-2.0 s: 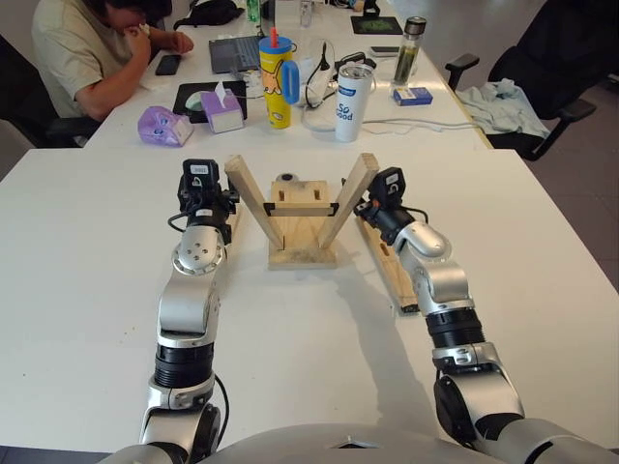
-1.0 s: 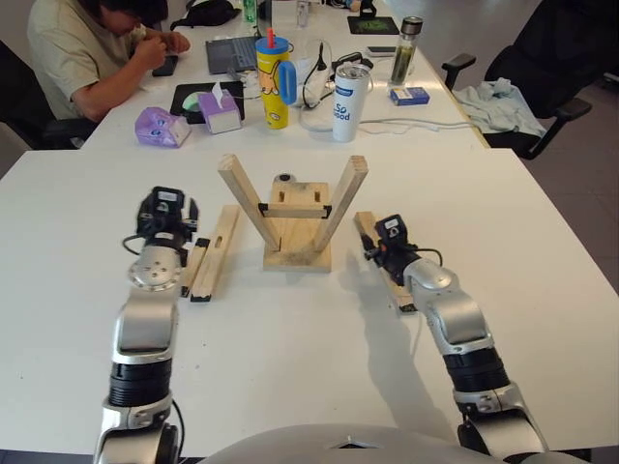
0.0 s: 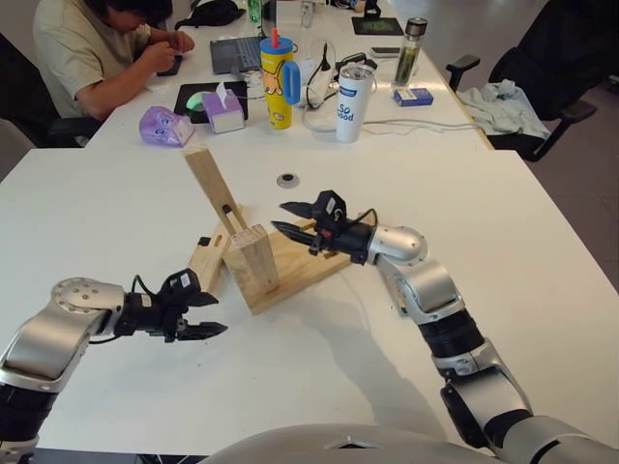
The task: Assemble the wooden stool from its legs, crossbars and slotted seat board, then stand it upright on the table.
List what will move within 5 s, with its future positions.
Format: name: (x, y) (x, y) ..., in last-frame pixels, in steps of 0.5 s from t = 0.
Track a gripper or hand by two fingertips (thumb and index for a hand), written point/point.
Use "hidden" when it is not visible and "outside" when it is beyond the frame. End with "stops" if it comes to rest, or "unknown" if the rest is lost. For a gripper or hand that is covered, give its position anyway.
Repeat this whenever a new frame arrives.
wooden stool seat with two legs and crossbar: (274, 246) (274, 237) (278, 229) (292, 225) (304, 222) stops
short wooden crossbar with black ends: (194, 268) (193, 268) (192, 268) (191, 268) (191, 268) (196, 269) (198, 269) (199, 270) (194, 266) (252, 228) (287, 216)
left gripper: (220, 302)/(228, 328) (235, 285)/(252, 308) (240, 265)/(265, 284) (205, 232)/(234, 244) (176, 212)/(207, 220) (176, 250)/(200, 256) (183, 267)/(204, 272) (188, 269)/(206, 272) (186, 266)/(202, 269) (244, 225)/(258, 236) (279, 213)/(293, 227)
right gripper: (271, 222)/(280, 205) (306, 249)/(310, 231) (330, 268)/(332, 250) (314, 253)/(320, 237) (302, 241)/(312, 226) (307, 236)/(318, 224) (305, 238)/(317, 227) (307, 237)/(321, 227) (324, 218)/(339, 210) (319, 194)/(334, 194) (314, 182)/(328, 185)
hand on the left: (164, 45)/(172, 44) (169, 55)/(176, 56) (171, 63)/(178, 66) (168, 62)/(175, 67) (165, 62)/(173, 67) (170, 61)/(177, 66) (176, 63)/(185, 66) (181, 63)/(191, 65) (189, 98)/(200, 95) (173, 61)/(184, 64) (170, 57)/(178, 62)

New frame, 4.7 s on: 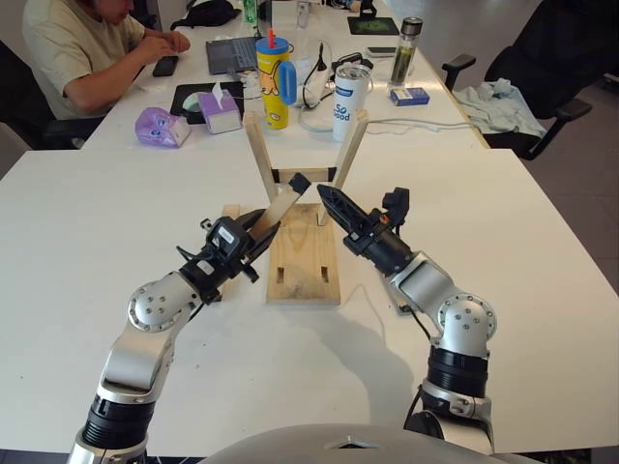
short wooden crossbar with black ends: (275, 213) (295, 218) (298, 219) (370, 225) (401, 225) (400, 225) (395, 227) (388, 224) (383, 225) (384, 226) (382, 231)
slotted wooden leg: (389, 262) (389, 262) (389, 262) (389, 262) (389, 262) (385, 262) (380, 262) stops
left gripper: (267, 209)/(280, 223) (286, 217)/(301, 230) (288, 218)/(303, 232) (256, 202)/(279, 213) (245, 196)/(271, 205) (245, 196)/(271, 205) (245, 196)/(271, 205) (245, 198)/(271, 206) (246, 198)/(273, 208) stops
right gripper: (317, 185)/(332, 188) (311, 181)/(325, 184) (309, 191)/(321, 185) (378, 199)/(391, 193) (409, 200)/(421, 194) (407, 200)/(419, 194) (401, 202)/(412, 196) (391, 199)/(402, 193) (387, 201)/(398, 194) (387, 201)/(397, 195) (382, 211)/(391, 205)
hand on the left: (167, 46)/(177, 51) (171, 64)/(179, 70) (168, 60)/(176, 64) (164, 60)/(173, 64) (164, 59)/(173, 63) (165, 59)/(174, 63) (166, 60)/(173, 64) stops

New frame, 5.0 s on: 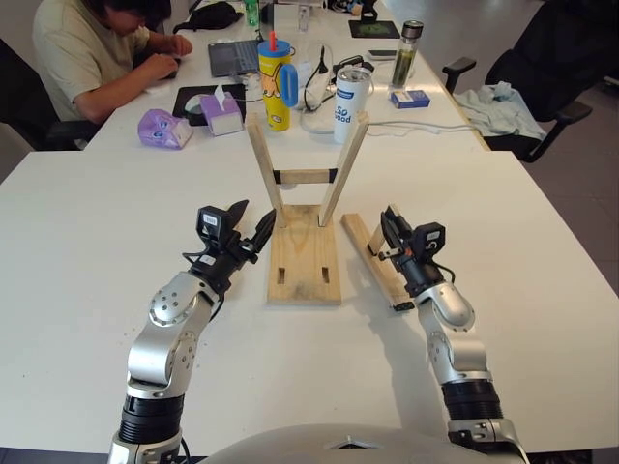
short wooden crossbar with black ends: (382, 231) (377, 226) (379, 224) (380, 225) (382, 225) (382, 226) (381, 228) (373, 227) (375, 228) (386, 219) (409, 173)
slotted wooden leg: (377, 262) (375, 259) (375, 259) (375, 259) (375, 259) (375, 259) (375, 259) (375, 259) (375, 259) (380, 249) (372, 212)
left gripper: (249, 199)/(276, 209) (249, 199)/(276, 208) (249, 199)/(276, 207) (250, 197)/(277, 206) (251, 195)/(279, 204) (250, 195)/(278, 203) (247, 196)/(274, 204) (234, 200)/(262, 206) (237, 195)/(265, 203) (240, 195)/(268, 205) (272, 185)/(292, 193)
right gripper: (381, 212)/(391, 206) (372, 217)/(383, 211) (367, 231)/(384, 226) (371, 200)/(390, 197) (376, 170)/(397, 168) (363, 161)/(386, 155) (331, 176)/(355, 159) (362, 276)/(390, 257) (369, 269)/(393, 257) (375, 262)/(398, 255) (382, 242)/(399, 233)
hand on the left: (170, 62)/(178, 66) (171, 63)/(179, 68) (169, 60)/(177, 64) (167, 62)/(175, 66) (165, 64)/(174, 69) (164, 64)/(174, 69) (166, 60)/(176, 65) (157, 64)/(167, 69) stops

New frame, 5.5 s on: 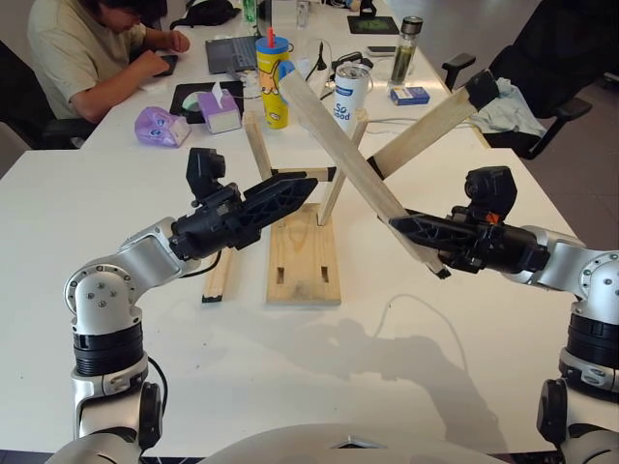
wooden stool seat with two legs and crossbar: (304, 222) (304, 222) (304, 222) (304, 222) (304, 222) (305, 212) stops
short wooden crossbar with black ends: (432, 126) (419, 144) (405, 162) (340, 147) (275, 131) (265, 143) (292, 180) (311, 205) stops
slotted wooden leg: (362, 173) (354, 197) (345, 220) (284, 197) (222, 175) (215, 180) (246, 206) (264, 221) stops
left gripper: (307, 173)/(318, 181) (312, 178)/(324, 186) (317, 184)/(329, 191) (262, 166)/(272, 174) (207, 149)/(215, 157) (204, 156)/(213, 166) (240, 183)/(251, 198) (264, 198)/(272, 218) stops
right gripper: (389, 221)/(400, 210) (383, 241)/(393, 225) (378, 261)/(385, 240) (353, 279)/(358, 251) (328, 297)/(331, 262) (327, 284)/(331, 250) (320, 257)/(338, 235) (316, 263)/(337, 250) (311, 269)/(332, 253) stops
hand on the right: (174, 46)/(179, 51) (174, 45)/(178, 50) (173, 44)/(178, 48) (154, 37)/(158, 37) (135, 31)/(138, 25) (128, 29)/(131, 21) (130, 29)/(134, 22) (146, 29)/(151, 24) (173, 36)/(178, 40) (177, 39)/(182, 44) (176, 42)/(181, 47)

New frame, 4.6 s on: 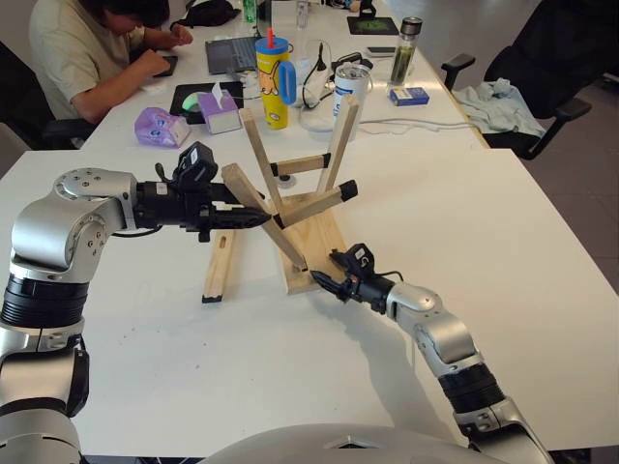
short wooden crossbar with black ends: (315, 204) (309, 208) (309, 212) (314, 220) (319, 227) (319, 227) (320, 226) (300, 228) (287, 229) stops
slotted wooden leg: (264, 218) (260, 220) (261, 222) (265, 225) (271, 229) (271, 229) (272, 228) (251, 223) (238, 219) stops
slotted wooden leg: (222, 253) (222, 253) (222, 253) (222, 253) (222, 253) (222, 253) (222, 253) (197, 219) (222, 102) (309, 134) (390, 257)
left gripper: (265, 196)/(273, 218) (260, 199)/(268, 220) (262, 202)/(268, 223) (264, 215)/(272, 236) (245, 240)/(263, 256) (193, 261)/(225, 263) (200, 281)/(228, 282) (185, 241)/(206, 241) (199, 122)/(234, 127) (267, 155)/(299, 169) (328, 283)/(346, 305)
right gripper: (309, 271)/(330, 253) (309, 271)/(330, 253) (308, 271)/(327, 254) (303, 276)/(322, 258) (296, 281)/(314, 261) (285, 279)/(304, 259) (337, 276)/(357, 255) (324, 295)/(340, 274) (343, 290)/(357, 272) (389, 269)/(396, 261) (424, 248)/(420, 250)

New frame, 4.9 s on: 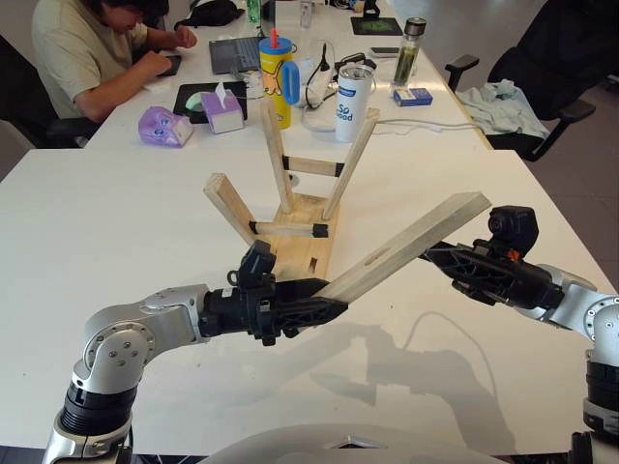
wooden stool seat with two legs and crossbar: (303, 212) (303, 212) (303, 212) (303, 212) (303, 212) (303, 212) (297, 207) (291, 203) (291, 203) (291, 202) (287, 196)
short wooden crossbar with black ends: (287, 229) (287, 229) (287, 229) (287, 229) (287, 229) (287, 229) (287, 225) (280, 219) (279, 220) (278, 221) (274, 216)
slotted wooden leg: (238, 219) (238, 219) (238, 219) (238, 219) (238, 219) (238, 219) (240, 218) (232, 214) (232, 214) (231, 212) (226, 204)
slotted wooden leg: (389, 260) (394, 244) (399, 227) (404, 211) (380, 216) (356, 221) (338, 221) (327, 218) (327, 218) (324, 218) (319, 213)
left gripper: (331, 283)/(349, 305) (314, 280)/(334, 303) (298, 276)/(319, 300) (281, 273)/(304, 297) (284, 272)/(306, 296) (287, 272)/(309, 296) (291, 271)/(314, 292) (296, 270)/(319, 291) (259, 167)/(293, 201) (272, 181)/(283, 211) (230, 241)/(262, 262)
right gripper: (425, 251)/(420, 254) (422, 233)/(419, 231) (419, 214)/(419, 208) (417, 195)/(419, 186) (385, 205)/(387, 191) (353, 215)/(356, 196) (326, 222)/(330, 199) (315, 218)/(319, 196) (315, 218)/(319, 196) (312, 218)/(317, 197) (306, 215)/(311, 192)
hand on the left: (162, 60)/(172, 64) (161, 60)/(171, 64) (160, 61)/(170, 64) (159, 61)/(168, 65) (160, 62)/(170, 66) (161, 63)/(171, 67) (163, 64)/(173, 68) (161, 67)/(170, 72) (164, 66)/(173, 72) (165, 72)/(173, 77) (167, 64)/(176, 71)

